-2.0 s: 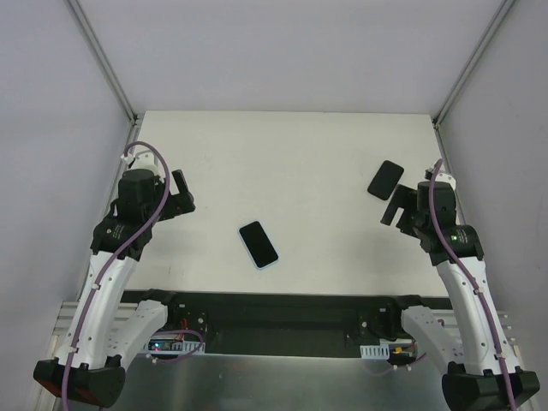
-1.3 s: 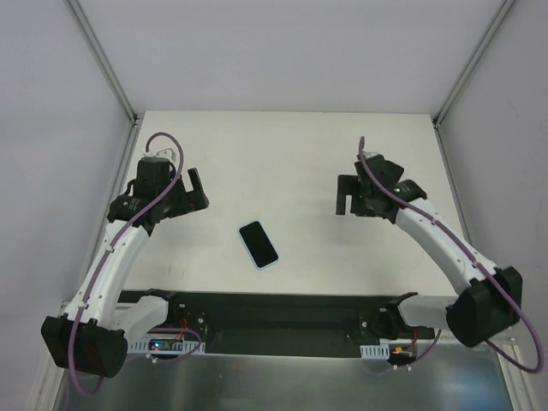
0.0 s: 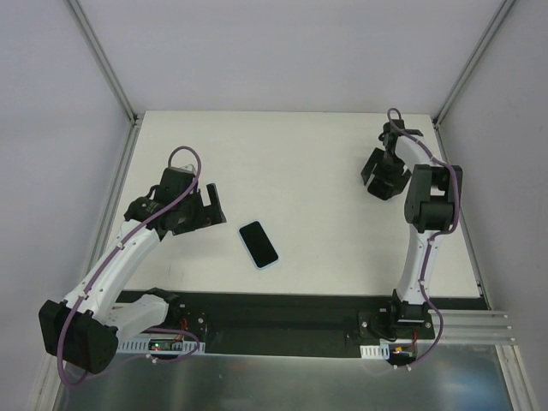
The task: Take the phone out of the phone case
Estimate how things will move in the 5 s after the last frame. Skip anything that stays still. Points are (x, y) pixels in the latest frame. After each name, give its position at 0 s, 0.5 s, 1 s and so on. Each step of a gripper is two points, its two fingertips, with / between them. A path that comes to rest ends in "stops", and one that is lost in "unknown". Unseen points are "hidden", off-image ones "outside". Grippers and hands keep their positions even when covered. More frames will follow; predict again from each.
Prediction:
black phone in black case: (385, 180) (385, 180) (338, 212) (313, 221) (311, 221) (304, 228) (309, 193) (305, 186) (301, 177) (291, 162) (282, 167)
robot's left gripper: (196, 227)/(226, 219) (202, 221)/(231, 213) (249, 210)/(270, 197) (286, 214)/(303, 198) (302, 219)/(310, 211) (303, 222)/(304, 220) (305, 188)/(305, 187) (302, 181)/(302, 179) (299, 171)/(299, 170) (288, 148)/(287, 147) (284, 155)/(283, 153)
robot's right gripper: (368, 185)/(391, 196) (371, 188)/(388, 197) (325, 223)/(344, 229) (301, 234)/(320, 238) (299, 235)/(317, 238) (309, 220)/(335, 224) (319, 210)/(331, 220) (320, 200)/(321, 202) (317, 192)/(317, 193) (303, 173)/(303, 174) (285, 197)/(284, 197)

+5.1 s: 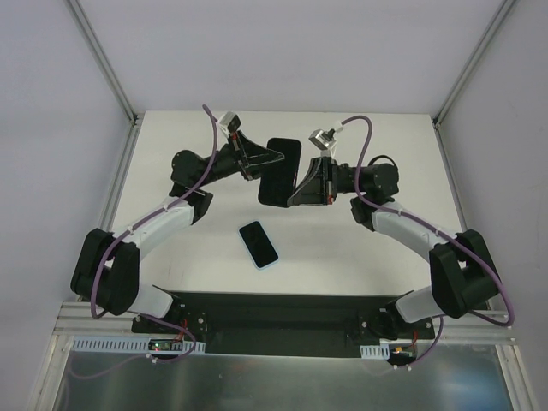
black phone in black case: (279, 172) (279, 181) (280, 193) (284, 195) (284, 197) (282, 200) (277, 197) (271, 194) (272, 189) (273, 173) (272, 170)
robot's left gripper: (285, 157)/(284, 155) (282, 166)/(281, 163) (285, 179)/(285, 175) (286, 183)/(286, 179) (286, 186)/(286, 181) (283, 188)/(284, 184) (279, 185)/(279, 181) (270, 180)/(270, 176) (275, 176)/(275, 172) (275, 158)/(274, 157) (272, 157)/(272, 156)
robot's right gripper: (285, 202)/(284, 201) (283, 208)/(282, 208) (287, 221)/(288, 220) (300, 206)/(309, 208) (303, 205)/(310, 206) (302, 208)/(307, 208) (293, 209)/(298, 209) (283, 203)/(287, 204) (289, 202)/(303, 205) (289, 223)/(300, 228) (279, 196)/(286, 199)

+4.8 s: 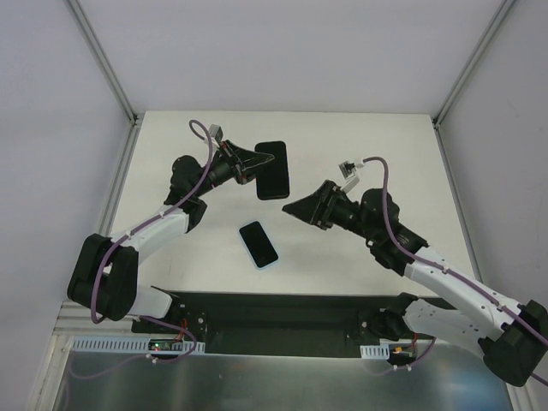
black phone in black case: (272, 170) (270, 170) (265, 167) (266, 175) (265, 174) (265, 174) (263, 173) (257, 166) (249, 162) (246, 167) (247, 167)
robot's left gripper: (273, 157)/(273, 156) (272, 157)/(271, 155) (269, 160)/(267, 150) (273, 171)/(272, 168) (271, 170)/(271, 168) (269, 169)/(269, 167) (268, 168)/(267, 166) (263, 161)/(262, 159) (254, 155)/(252, 154) (258, 159)/(256, 157) (260, 158)/(258, 156)
robot's right gripper: (284, 207)/(292, 211) (272, 187)/(274, 190) (271, 185)/(272, 185) (274, 193)/(275, 193) (273, 190)/(274, 191) (289, 188)/(294, 191) (283, 187)/(284, 189) (277, 179)/(277, 179) (269, 181)/(268, 181) (263, 194)/(262, 194) (263, 181)/(263, 181)

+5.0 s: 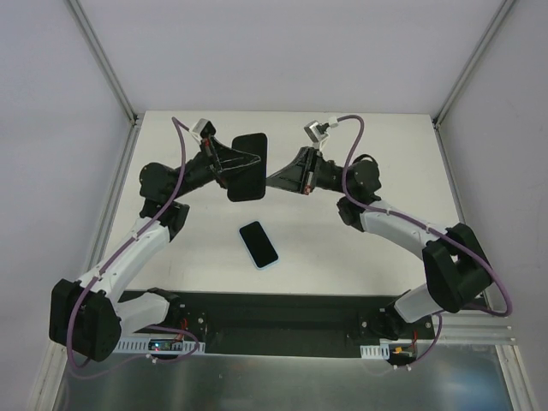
black phone in black case: (247, 167) (250, 176) (253, 195) (252, 199) (251, 196) (251, 188) (250, 181) (247, 178) (246, 175) (245, 173) (244, 177)
robot's left gripper: (260, 159)/(258, 157) (264, 171)/(264, 169) (266, 193)/(266, 192) (265, 196)/(265, 195) (265, 196)/(265, 195) (265, 185)/(265, 185) (263, 179)/(262, 179) (261, 177)/(260, 177) (260, 174)/(259, 173) (259, 170)/(258, 169) (258, 175)/(257, 174)
robot's right gripper: (263, 180)/(263, 180) (285, 183)/(293, 184) (276, 176)/(284, 180) (272, 167)/(272, 170) (273, 173)/(273, 173) (272, 158)/(272, 159) (272, 150)/(271, 150) (269, 147)/(268, 148) (266, 143)/(265, 144) (264, 141)/(263, 141) (266, 150)/(266, 150)

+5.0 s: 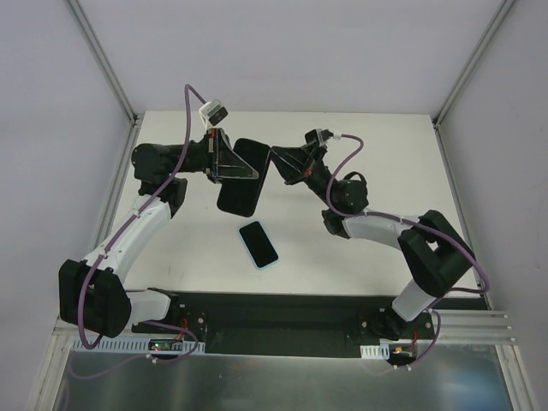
black phone in black case: (244, 177) (243, 172) (241, 178) (240, 191) (257, 203) (271, 223) (304, 244) (311, 241) (309, 242) (304, 242) (301, 242)
robot's left gripper: (259, 175)/(257, 174) (256, 165)/(255, 164) (256, 172)/(255, 171) (255, 187)/(254, 187) (268, 196)/(267, 195) (283, 194)/(282, 187) (283, 184)/(283, 174) (292, 222)/(304, 216) (290, 253)/(311, 260) (282, 234)/(308, 241) (275, 229)/(294, 224)
robot's right gripper: (266, 150)/(266, 150) (258, 137)/(259, 137) (258, 148)/(265, 150) (250, 169)/(258, 169) (263, 182)/(264, 182) (292, 204)/(293, 204) (325, 233)/(326, 233) (329, 230)/(330, 230) (328, 230)/(329, 230) (325, 230)/(326, 230) (321, 227)/(321, 228)

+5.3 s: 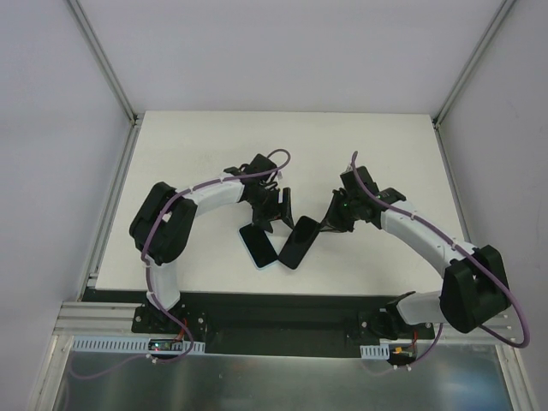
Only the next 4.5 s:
black phone in black case: (300, 242) (298, 246) (296, 249) (295, 247) (296, 244) (299, 239) (300, 250) (300, 259) stops
robot's left gripper: (276, 231)/(295, 227) (276, 234)/(296, 231) (277, 235)/(296, 233) (278, 233)/(297, 230) (282, 231)/(301, 229) (288, 230)/(307, 228) (302, 244)/(321, 244) (303, 242)/(322, 240) (284, 200)/(301, 194) (236, 196)/(250, 186)
robot's right gripper: (320, 228)/(320, 229) (318, 234)/(319, 234) (317, 242)/(318, 242) (315, 245)/(315, 245) (317, 246)/(318, 246) (323, 238)/(323, 238) (311, 213)/(311, 213) (322, 217)/(327, 220) (308, 250)/(336, 250) (287, 277)/(304, 252)

